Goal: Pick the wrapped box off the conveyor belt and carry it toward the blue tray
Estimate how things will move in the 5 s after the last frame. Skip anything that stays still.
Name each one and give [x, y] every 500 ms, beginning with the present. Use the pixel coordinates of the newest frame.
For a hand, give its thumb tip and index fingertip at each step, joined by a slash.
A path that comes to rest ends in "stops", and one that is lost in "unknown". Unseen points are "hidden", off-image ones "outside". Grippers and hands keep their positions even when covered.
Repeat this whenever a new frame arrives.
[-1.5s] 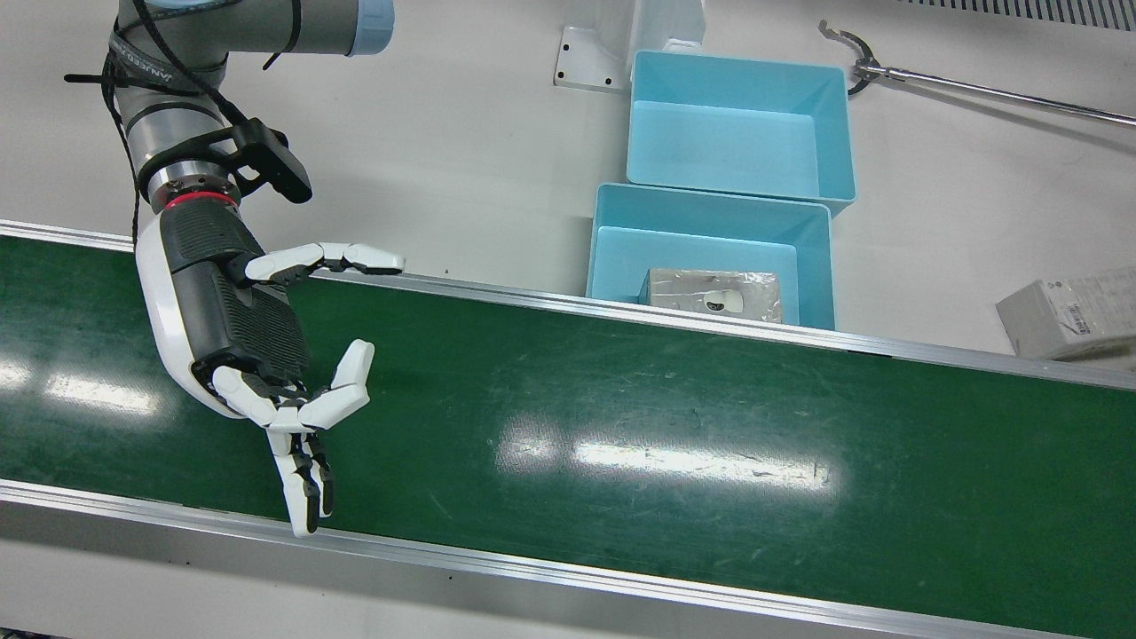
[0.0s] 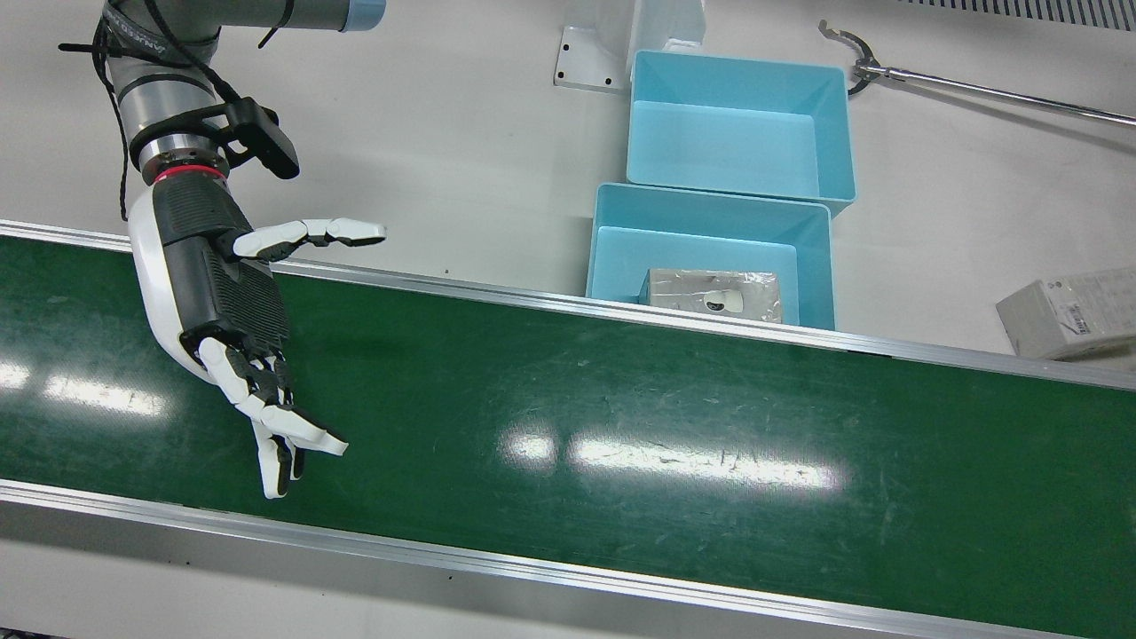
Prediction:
plastic-wrapped white box: hidden hidden hidden hidden hidden hidden [1129, 481] [1124, 475] [1115, 467] [1099, 461] [1082, 455]
five-fingered robot hand: [385, 234]/[346, 447] [372, 217]/[334, 438] [359, 199]/[322, 428] [350, 190]/[314, 421] [347, 194]/[312, 416] [344, 196]/[310, 412] [343, 192]/[308, 412] [342, 194]/[307, 414] [340, 203]/[305, 406] [336, 231]/[296, 361] [332, 260]/[286, 316]

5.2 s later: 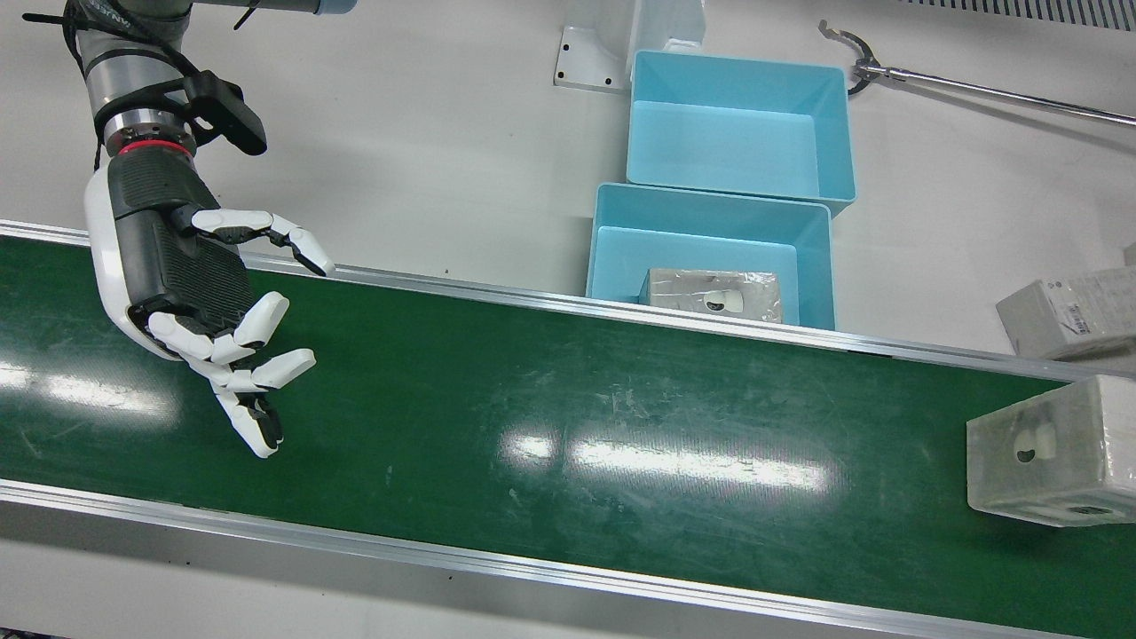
plastic-wrapped white box: [1076, 453] [1048, 448] [1021, 442] [992, 437] [958, 432] [924, 427] [889, 422] [854, 416] [817, 411] [781, 407] [746, 402]
five-fingered robot hand: [330, 272]/[282, 298] [350, 264]/[315, 340] [371, 256]/[348, 382] [385, 250]/[371, 418] [376, 246]/[354, 431] [366, 243]/[337, 443] [334, 227]/[291, 444] [283, 199]/[221, 431] [288, 212]/[233, 431] [293, 224]/[245, 430] [312, 230]/[270, 433]

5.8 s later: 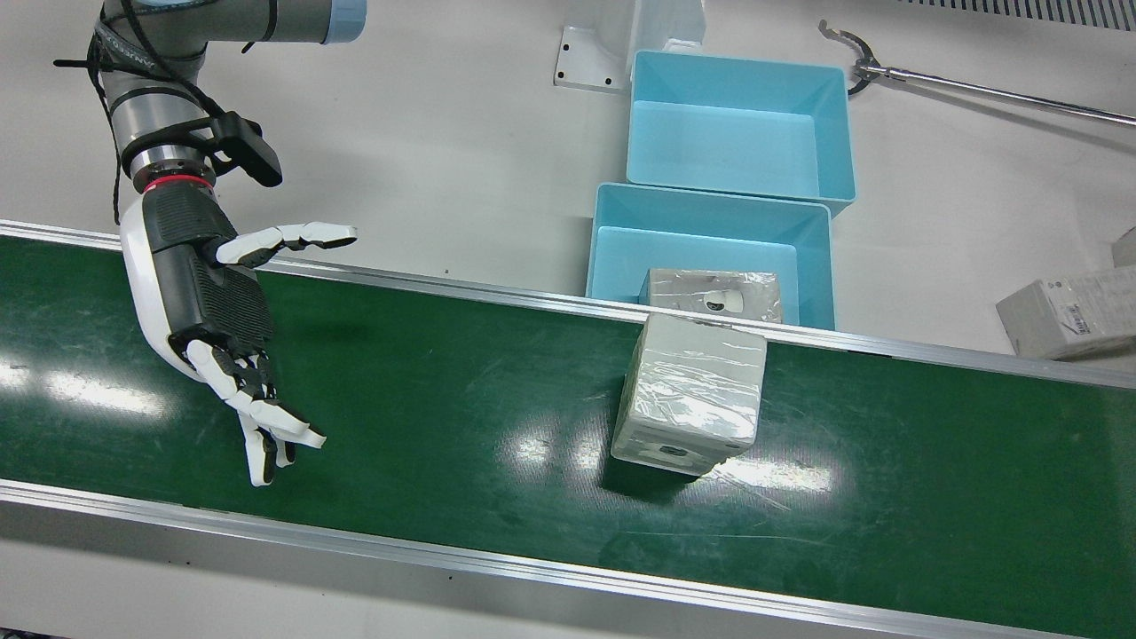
plastic-wrapped white box: [690, 394] [653, 388] [615, 383] [577, 377] [539, 372] [499, 367] [485, 357] [477, 347] [492, 273] [547, 141] [627, 164]
five-fingered robot hand: [357, 234]/[323, 442] [367, 238]/[339, 440] [378, 242]/[355, 437] [380, 243]/[359, 437] [400, 252]/[381, 435] [425, 262]/[408, 433] [430, 268]/[438, 418] [431, 272]/[468, 399] [443, 218]/[509, 327] [482, 99]/[567, 206] [566, 73]/[634, 208]

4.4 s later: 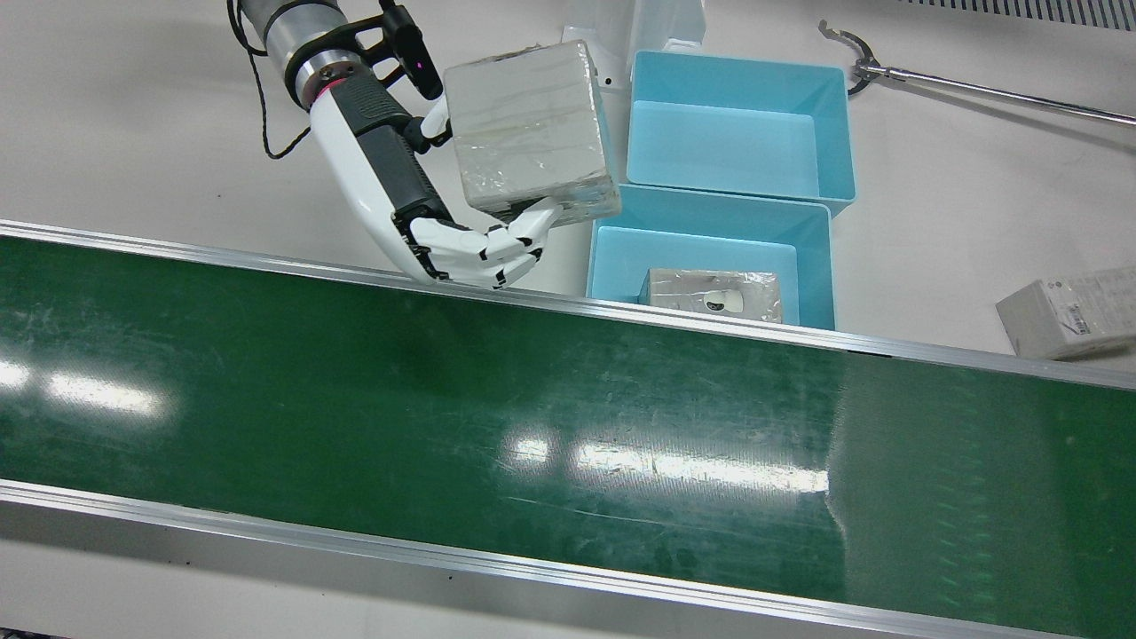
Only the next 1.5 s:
plastic-wrapped white box: [531, 137] [611, 160] [691, 182] [754, 201]
five-fingered robot hand: [465, 105]/[554, 206] [549, 78]/[621, 208] [634, 51]/[688, 210] [701, 30]/[742, 211]

